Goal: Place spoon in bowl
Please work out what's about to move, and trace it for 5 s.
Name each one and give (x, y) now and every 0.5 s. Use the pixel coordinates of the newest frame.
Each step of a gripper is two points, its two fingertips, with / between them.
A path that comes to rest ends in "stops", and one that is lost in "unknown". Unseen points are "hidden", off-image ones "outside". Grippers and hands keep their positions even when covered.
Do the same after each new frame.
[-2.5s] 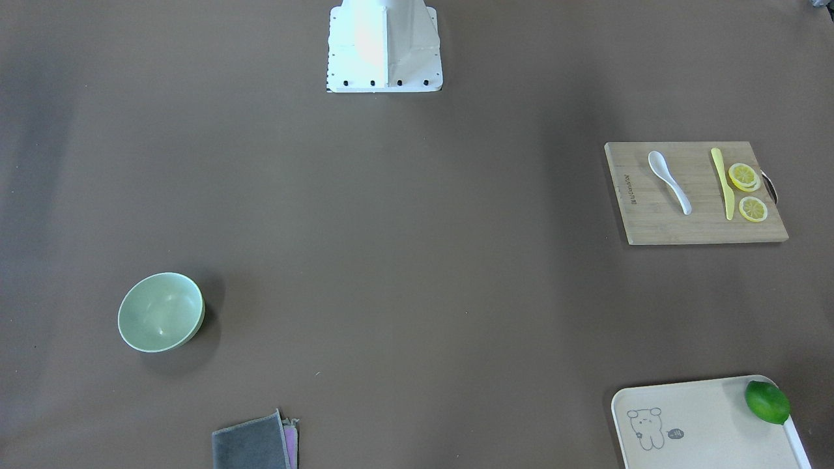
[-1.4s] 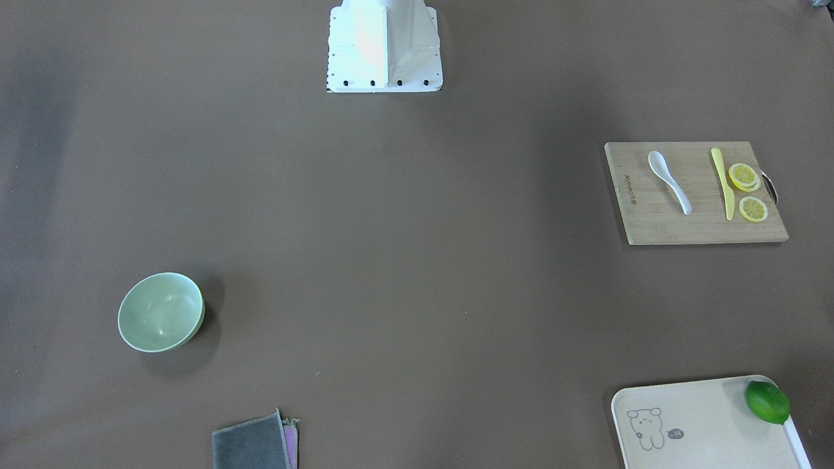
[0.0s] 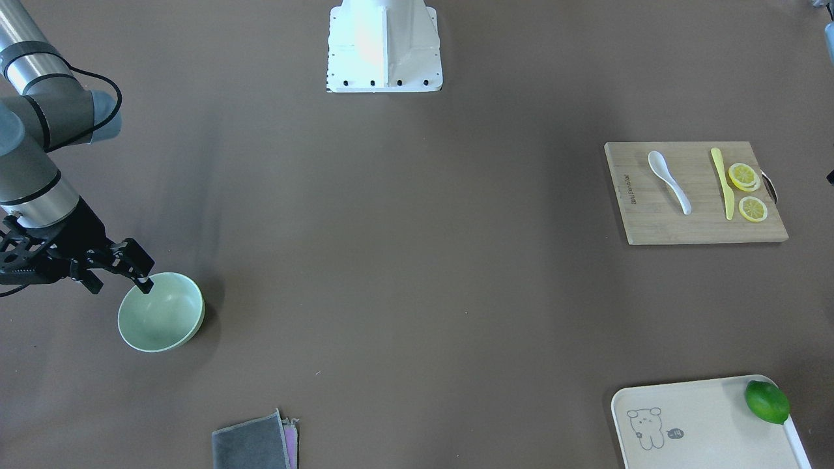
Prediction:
pale green bowl: (162, 313) (162, 313) (236, 283) (319, 249) (401, 216) (410, 212) stops
white spoon: (669, 180) (669, 180) (669, 180) (669, 180) (669, 180) (669, 180) (669, 180) (669, 180) (669, 180) (661, 182) (651, 185)
robot's left gripper: outside outside outside outside outside/(833, 188) outside/(821, 188) (768, 189)/(732, 183) (714, 189)/(683, 191) (693, 194)/(671, 198) (688, 197)/(668, 200) (677, 202)/(671, 202)
robot's right gripper: (150, 289)/(103, 291) (160, 305)/(130, 303) (177, 304)/(175, 304) (302, 265)/(300, 264) (381, 206)/(379, 205) (388, 209)/(371, 205) (306, 233)/(255, 226) (139, 238)/(79, 240) (29, 230)/outside (10, 225)/outside (7, 218)/outside

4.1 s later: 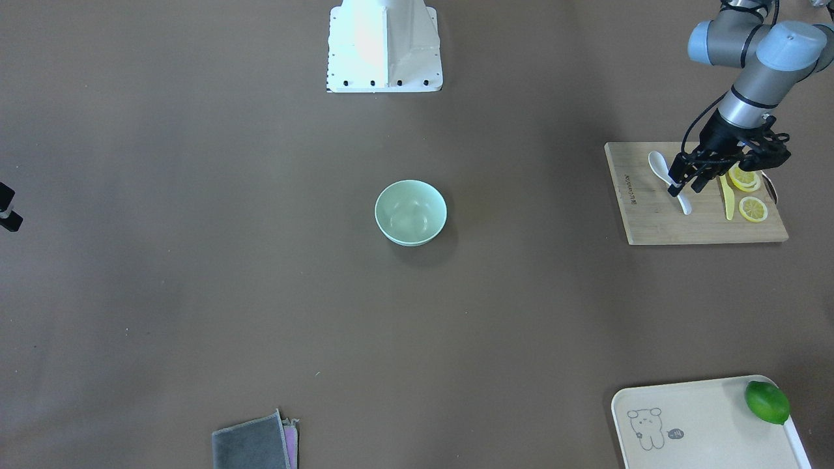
white spoon: (669, 180) (659, 183) (648, 186) (584, 196) (471, 211) (440, 219) (419, 226) stops
robot's left gripper: (693, 195)/(670, 199) (686, 198)/(669, 200) (673, 202)/(666, 203) (613, 226)/(607, 227) (482, 235)/(475, 237) (428, 231)/(417, 234) (450, 215)/(410, 224) (579, 175)/(527, 181) (794, 147)/(727, 146) outside outside
robot's right gripper: (19, 228)/outside (10, 224)/outside (5, 216)/outside outside outside outside outside outside outside outside outside

